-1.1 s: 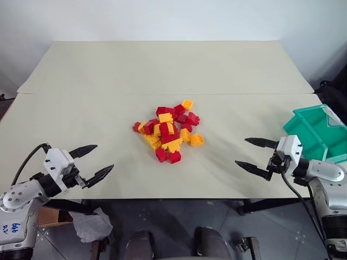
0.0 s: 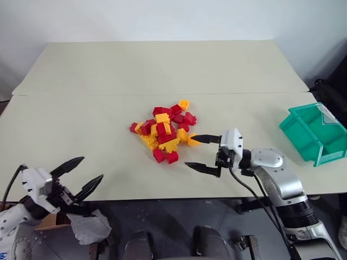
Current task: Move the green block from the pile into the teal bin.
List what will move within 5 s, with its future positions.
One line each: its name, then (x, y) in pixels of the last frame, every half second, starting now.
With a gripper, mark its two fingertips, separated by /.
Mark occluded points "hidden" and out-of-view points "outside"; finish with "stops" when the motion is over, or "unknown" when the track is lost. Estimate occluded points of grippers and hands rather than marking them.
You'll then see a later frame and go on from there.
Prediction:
long yellow block: (170, 145) (170, 145) (168, 146) (169, 147) (175, 153) (176, 154) (186, 154) (185, 153) (182, 154) (179, 154) (179, 154)
red cube block: (172, 157) (172, 157) (170, 158) (171, 159) (172, 167) (172, 167) (175, 167) (174, 167) (171, 168) (169, 168) (168, 168)
left gripper: (85, 157)/(104, 175) (92, 150)/(112, 169) (93, 152)/(111, 171) (89, 158)/(109, 175) (94, 152)/(115, 171) (97, 150)/(117, 168) (98, 150)/(115, 168) (96, 148)/(112, 166) (100, 150)/(116, 167) (104, 152)/(121, 168) (103, 153)/(121, 169)
right gripper: (191, 138)/(184, 162) (200, 139)/(196, 153) (186, 146)/(186, 149) (144, 139)/(144, 141) (157, 124)/(158, 126) (172, 139)/(172, 141) (222, 134)/(218, 146) (232, 130)/(224, 152) (196, 127)/(191, 147) (159, 123)/(158, 142) (150, 126)/(149, 140)

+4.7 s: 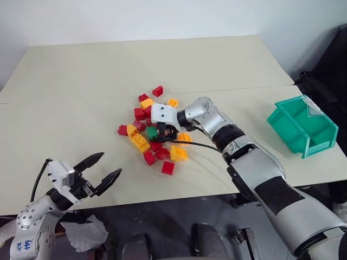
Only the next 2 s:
green block: (152, 133) (152, 133) (201, 96) (310, 101) (319, 121)
long yellow block: (179, 154) (178, 154) (186, 154) stops
red cube block: (168, 168) (168, 168) (175, 168) stops
left gripper: (105, 153)/(121, 168) (102, 154)/(120, 170) (130, 139)/(144, 160) (154, 134)/(164, 159) (161, 133)/(170, 158)
right gripper: (151, 124)/(150, 140) (150, 127)/(148, 140) (204, 88)/(195, 103) (307, 100)/(304, 107) (320, 115)/(320, 121)

